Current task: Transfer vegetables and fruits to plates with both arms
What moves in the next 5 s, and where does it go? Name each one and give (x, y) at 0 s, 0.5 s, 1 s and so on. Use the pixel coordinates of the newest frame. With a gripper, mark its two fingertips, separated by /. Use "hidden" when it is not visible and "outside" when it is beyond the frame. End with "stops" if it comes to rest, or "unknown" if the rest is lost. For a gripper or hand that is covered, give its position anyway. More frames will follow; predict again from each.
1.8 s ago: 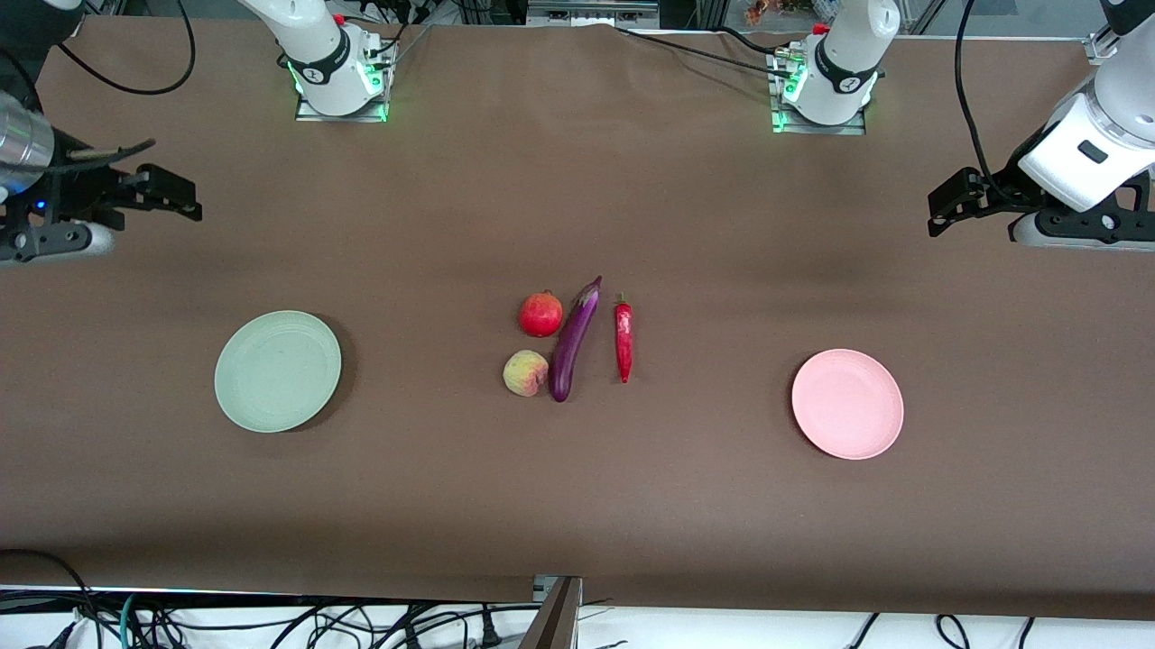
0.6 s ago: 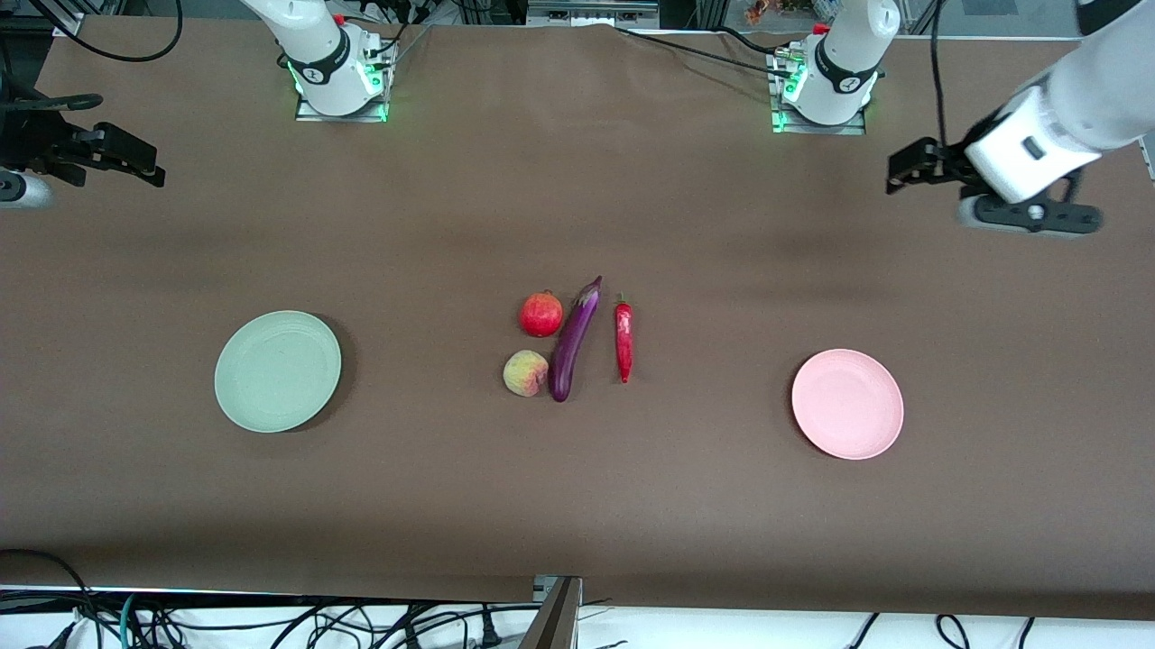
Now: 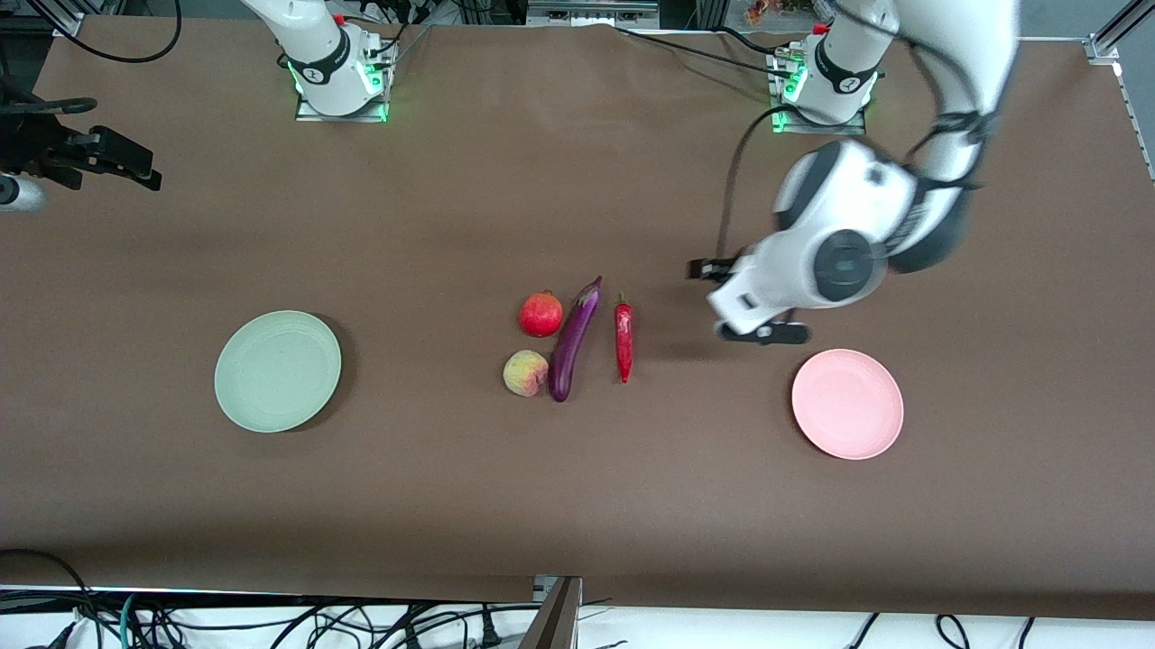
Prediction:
red pomegranate: (541, 314) (541, 314) (541, 314) (541, 314) (541, 314) (541, 314) (541, 314) (525, 315) (435, 326) (277, 348) (267, 359)
red chili pepper: (624, 339) (625, 339) (630, 341) (634, 342) (740, 368) (845, 393) hidden (827, 395) stops
robot's left gripper: (698, 272)/(752, 275) (602, 320)/(649, 314) (603, 326)/(646, 322) (616, 328)/(628, 327) (738, 331)/(753, 331) (855, 364)/(878, 372) (824, 355)/(878, 376) (751, 339)/(797, 355) (667, 343)/(707, 356) (574, 331)/(615, 351) (554, 330)/(585, 347)
robot's right gripper: (83, 184)/(156, 185) (119, 218)/(186, 218) (246, 281)/(306, 283) (371, 309)/(425, 315) (453, 337)/(501, 349) (511, 315)/(556, 327) (519, 314)/(564, 324) (524, 320)/(561, 328) (399, 329)/(441, 334) (256, 354)/(300, 356) (239, 368)/(280, 369)

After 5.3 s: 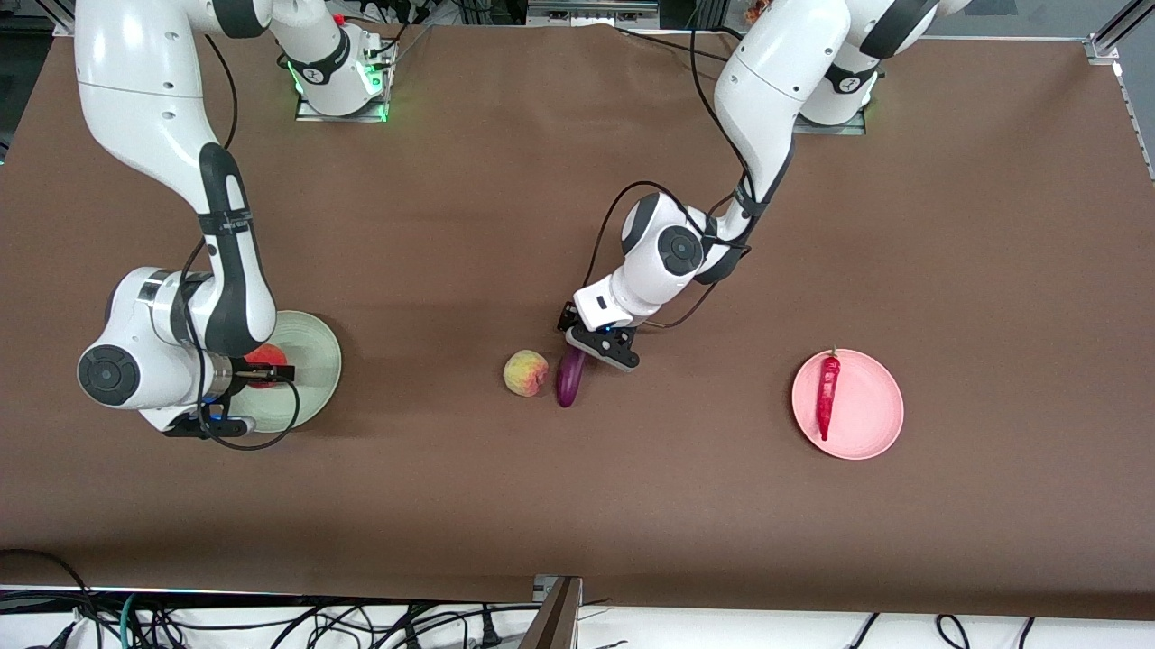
yellow-pink peach: (525, 373) (525, 373) (525, 373) (525, 374) (524, 375) (518, 376) (416, 353) (300, 337) hidden hidden (291, 330)
purple eggplant: (579, 346) (686, 360) (792, 375) (872, 387) (868, 390) (863, 392) (845, 380) stops
robot's left gripper: (566, 341)/(582, 349) (638, 349)/(652, 357) (784, 369)/(801, 377) (864, 382)/(881, 390) (866, 389)/(879, 397) (855, 385)/(885, 405) (861, 386)/(908, 417) (936, 309)/(1000, 338) (976, 234)/(1054, 234) (964, 219)/(1041, 221) (960, 216)/(1038, 219)
robot's right gripper: (237, 373)/(286, 374) (339, 364)/(390, 369) (454, 365)/(500, 381) (498, 368)/(541, 387) (500, 369)/(541, 387) (511, 372)/(542, 385) (392, 352)/(430, 359) (276, 347)/(315, 352) (288, 361)/(327, 365) (250, 339)/(307, 340) (197, 312)/(259, 313)

